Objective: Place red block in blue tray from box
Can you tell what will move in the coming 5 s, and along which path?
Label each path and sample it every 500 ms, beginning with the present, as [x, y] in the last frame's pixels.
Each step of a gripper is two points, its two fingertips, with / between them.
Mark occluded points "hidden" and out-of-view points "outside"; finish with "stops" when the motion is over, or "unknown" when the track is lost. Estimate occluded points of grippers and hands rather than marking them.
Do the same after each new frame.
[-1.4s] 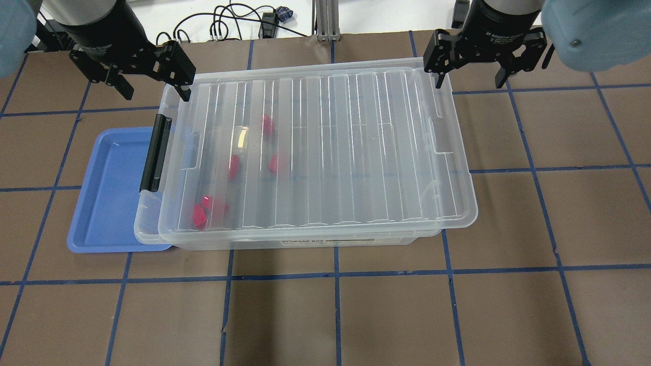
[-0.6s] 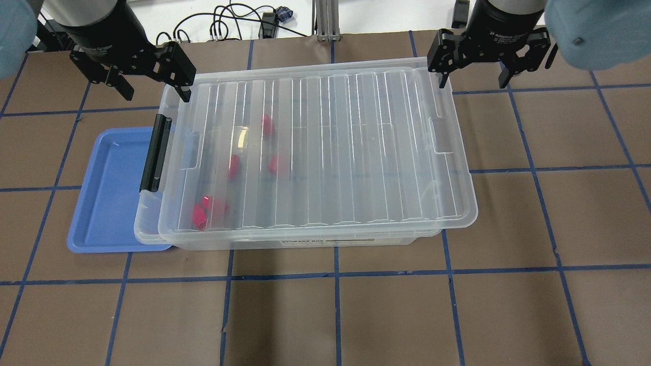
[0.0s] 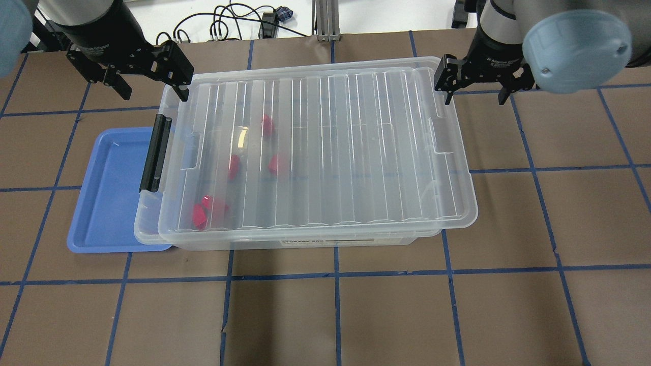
clear plastic lid: [313, 145] [320, 145] [327, 144] [353, 143] [389, 142] [401, 141] stops
robot's left gripper: [132, 96]/[185, 97] [134, 95]/[186, 96] [133, 96]/[186, 97] [133, 96]/[186, 98] [133, 97]/[186, 98] [146, 110]/[196, 112] [175, 129]/[217, 132] [190, 142]/[229, 145] [200, 149]/[236, 151] [206, 157]/[241, 159] [208, 160]/[242, 162]
robot's right gripper: [450, 99]/[499, 99] [450, 122]/[495, 120] [461, 126]/[507, 122] [489, 123]/[536, 118] [527, 120]/[576, 118] [537, 117]/[587, 115] [501, 92]/[553, 90] [454, 82]/[508, 80] [449, 84]/[502, 81] stops

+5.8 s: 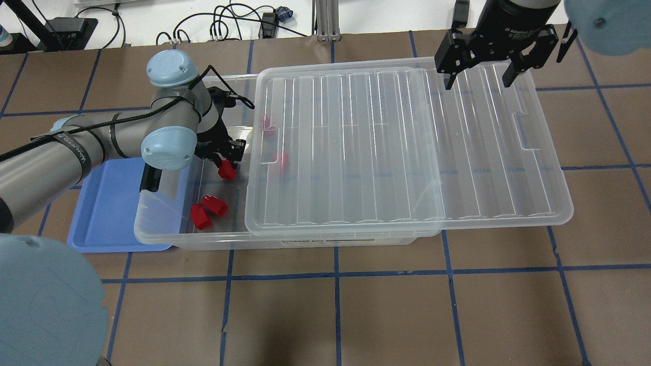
clear plastic lid: [402, 141] [402, 141] [402, 141] [402, 141] [402, 141] [402, 141] [402, 141] [400, 141] [379, 142] [342, 143] [305, 145]
red block: [228, 168] [223, 154] [208, 130] [157, 120] [118, 133] [112, 157] [122, 168] [130, 173] stops
robot's left gripper: [220, 164]/[236, 165] [219, 151]/[231, 152] [203, 126]/[218, 126] [155, 110]/[171, 109] [98, 126]/[112, 127] [108, 157]/[120, 158] [107, 152]/[129, 155] [96, 112]/[134, 119] [136, 94]/[186, 98] [149, 103]/[202, 100] [143, 102]/[196, 100]
robot's right gripper: [450, 84]/[503, 82] [451, 84]/[504, 82] [452, 84]/[506, 82] [455, 84]/[508, 82] [484, 76]/[538, 77] [563, 87]/[621, 82] [584, 127]/[637, 122] [561, 132]/[609, 130] [529, 125]/[574, 124] [488, 125]/[532, 122] [456, 127]/[499, 121]

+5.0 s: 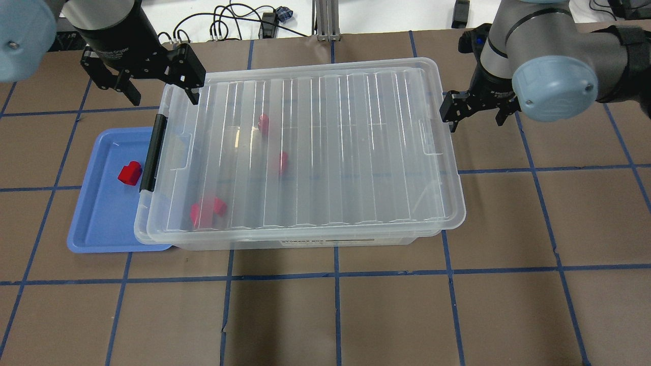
robot's left gripper: [141, 101]/[194, 99] [121, 97]/[175, 92] [131, 98]/[185, 94] [141, 97]/[195, 94] [141, 96]/[195, 93] [134, 97]/[189, 95] [127, 98]/[180, 100] stops
robot's right gripper: [455, 126]/[498, 121] [460, 103]/[508, 96] [463, 101]/[516, 96] stops

